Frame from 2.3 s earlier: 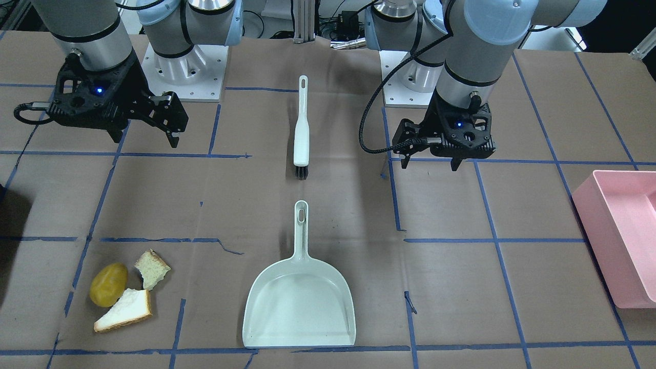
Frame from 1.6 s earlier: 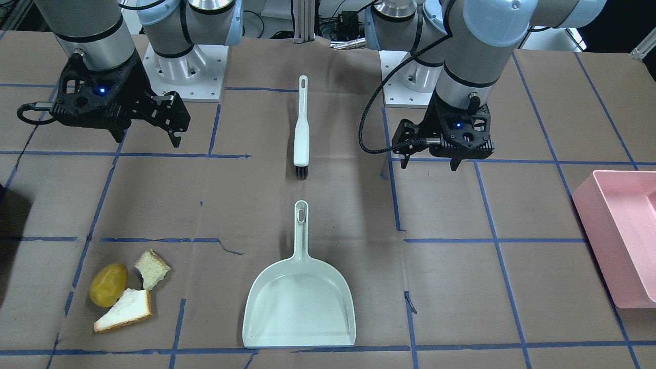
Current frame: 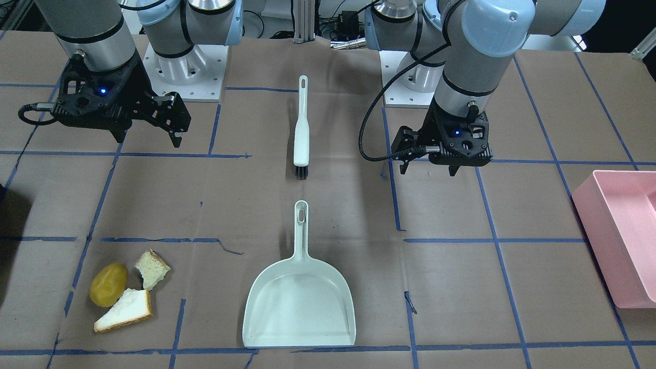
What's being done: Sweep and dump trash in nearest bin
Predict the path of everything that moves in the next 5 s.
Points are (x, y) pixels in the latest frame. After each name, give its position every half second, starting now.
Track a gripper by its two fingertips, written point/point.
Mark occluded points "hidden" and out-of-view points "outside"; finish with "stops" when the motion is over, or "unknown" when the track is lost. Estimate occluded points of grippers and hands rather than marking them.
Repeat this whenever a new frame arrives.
robot's left gripper: (449, 173)/(404, 171) (427, 167)/(383, 165) (369, 140)/(328, 138) (336, 120)/(300, 117) (319, 111)/(285, 108) (320, 108)/(288, 105) (318, 108)/(286, 104) (320, 107)/(290, 104) (319, 107)/(293, 105) (313, 106)/(292, 104) (309, 106)/(295, 105)

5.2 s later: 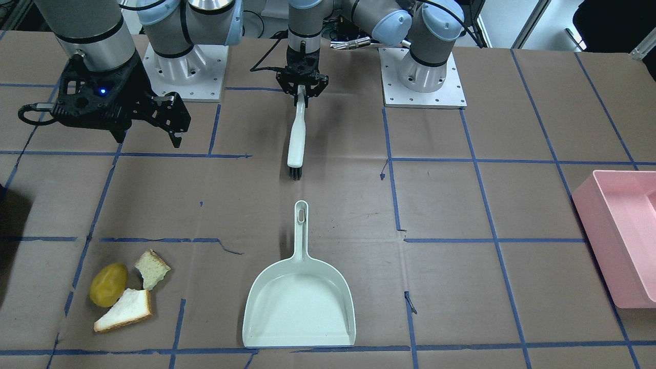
white hand brush: (298, 130) (318, 139) (338, 147) (383, 163) (427, 176) (456, 184) stops
robot's left gripper: (306, 106)/(296, 105) (310, 106)/(301, 106) (337, 115)/(327, 115) (387, 130)/(376, 130) (440, 138)/(428, 137) (457, 142)/(444, 142) (457, 144)/(444, 144) (459, 141)/(447, 141) stops
robot's right gripper: (177, 145)/(126, 140) (178, 145)/(126, 141) (178, 145)/(127, 141) (179, 145)/(127, 141) (181, 144)/(130, 140) (198, 149)/(147, 147) (240, 169)/(190, 169) (292, 188)/(244, 189) (322, 203)/(278, 203) (325, 215)/(282, 215) (321, 230)/(280, 229)

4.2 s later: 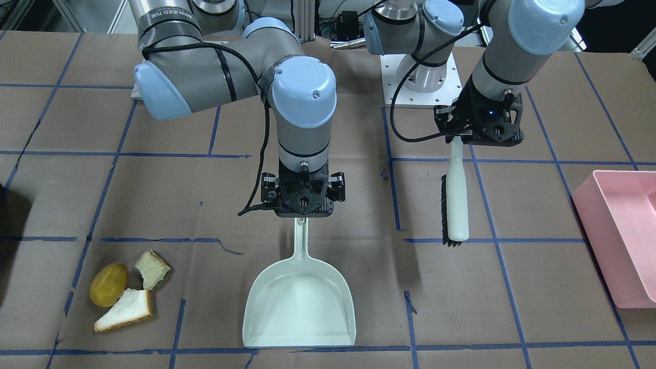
white hand brush: (456, 183) (455, 182) (454, 181) (453, 180) (453, 180) (453, 180) (453, 180) (452, 182) (450, 184) (449, 185) (423, 188)
pale green dustpan: (299, 289) (299, 289) (299, 289) (299, 289) (299, 289) (299, 289) (296, 288) (291, 286) (286, 282) (281, 279) (233, 275)
robot's right gripper: (325, 207)/(281, 208) (324, 224)/(283, 224) (318, 234)/(277, 233) (316, 240)/(276, 238) (317, 242)/(278, 239) (316, 243)/(281, 239) (307, 243)/(291, 242) (305, 243)/(292, 241) (303, 234)/(289, 233) (298, 222)/(282, 220) (262, 215)/(245, 216)

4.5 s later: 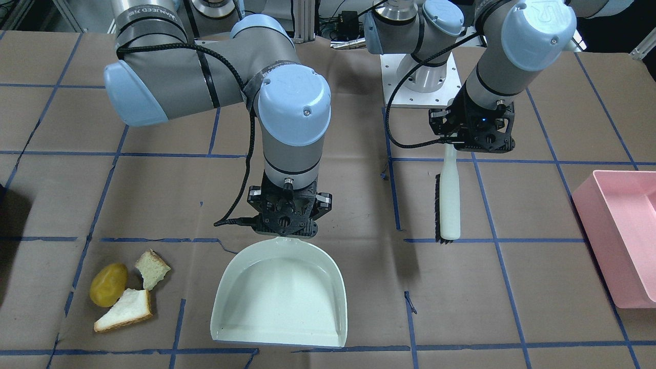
white hand brush: (449, 186) (421, 188) (393, 191) (365, 194) (331, 206) (297, 219) (266, 235) (238, 254) (214, 260) (193, 260) (179, 261)
pale green dustpan: (281, 279) (230, 275) (179, 272) (129, 268) (84, 264) (39, 260) (15, 263) (4, 272) (6, 280) (16, 289) (25, 293)
robot's left gripper: (455, 140)/(443, 140) (455, 140)/(443, 140) (445, 139)/(433, 138) (384, 150)/(372, 147) (342, 164)/(330, 161) (314, 173)/(302, 170) (286, 190)/(273, 187) (264, 207)/(251, 205) (228, 220)/(216, 218) (198, 220)/(186, 218) (195, 227)/(184, 227)
robot's right gripper: (297, 222)/(281, 220) (259, 215)/(242, 215) (197, 204)/(178, 209) (102, 199)/(83, 208) (17, 194)/outside outside outside outside outside outside outside

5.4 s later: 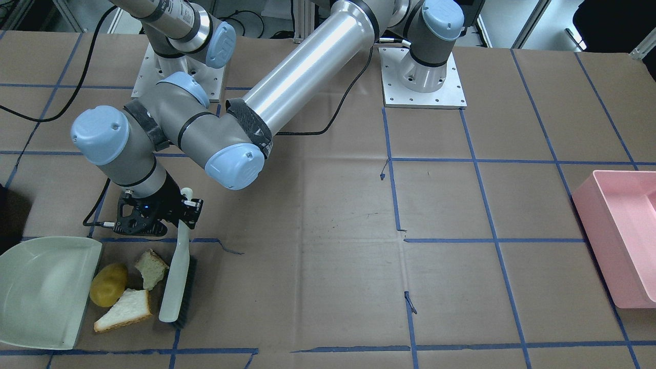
white hand brush: (179, 262) (158, 257) (131, 248) (104, 241) (83, 238) (61, 236) (91, 223) (120, 210) (126, 206) (92, 215) (101, 212)
yellow potato: (109, 284) (103, 282) (87, 270) (67, 262) (53, 266) (39, 270) (42, 271) (46, 270) (51, 268) (34, 280) (29, 283)
small bread chunk: (153, 269) (139, 266) (118, 262) (102, 260) (95, 258) (89, 256) (89, 257) (91, 257) (94, 256) (70, 263) (64, 265)
triangular bread slice: (125, 311) (116, 309) (93, 301) (73, 293) (70, 294) (67, 295) (68, 296) (70, 296) (74, 296) (70, 303) (69, 305)
robot's left gripper: (194, 227)/(183, 227) (176, 224)/(165, 224) (150, 214)/(138, 213) (120, 202)/(109, 200) (101, 197)/(89, 194) (82, 195)/(69, 193) (102, 190)/(89, 189) (133, 176)/(121, 176) (132, 172)/(121, 173) (98, 172)/(85, 172) (96, 175)/(83, 175)

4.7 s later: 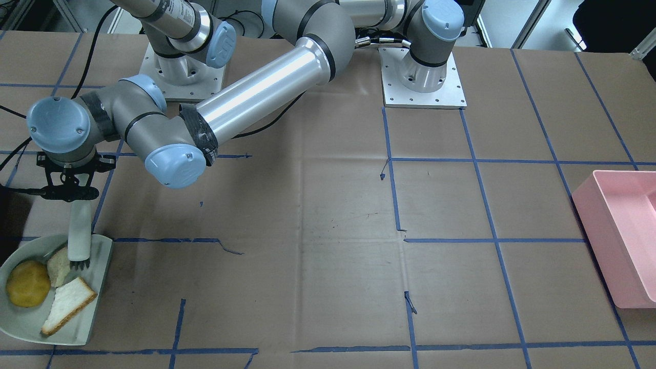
white hand brush: (80, 218) (111, 209) (142, 200) (175, 190) (215, 172) (253, 154) (282, 135) (291, 130) (296, 129) (300, 128) (303, 129)
pale green dustpan: (43, 288) (43, 288) (44, 287) (45, 287) (51, 287) (55, 284) (50, 269) (37, 248) (21, 226) (5, 204) hidden
yellow potato: (28, 284) (29, 283) (31, 282) (34, 282) (39, 282) (43, 280) (37, 264) hidden hidden hidden hidden
small bread chunk: (62, 265) (66, 265) (70, 265) (75, 265) (80, 265) (83, 263) (81, 247) (62, 226) (39, 203) (16, 180) hidden
triangular bread slice: (69, 305) (69, 305) (70, 305) (72, 305) (78, 305) (82, 303) (79, 289) (59, 267) (34, 242) (9, 218) hidden
robot's left gripper: (90, 173)/(77, 172) (107, 176)/(95, 176) (143, 165)/(131, 166) (190, 154)/(179, 155) (227, 136)/(217, 137) (261, 116)/(251, 117) (290, 104)/(281, 104) (302, 99)/(293, 99) stops

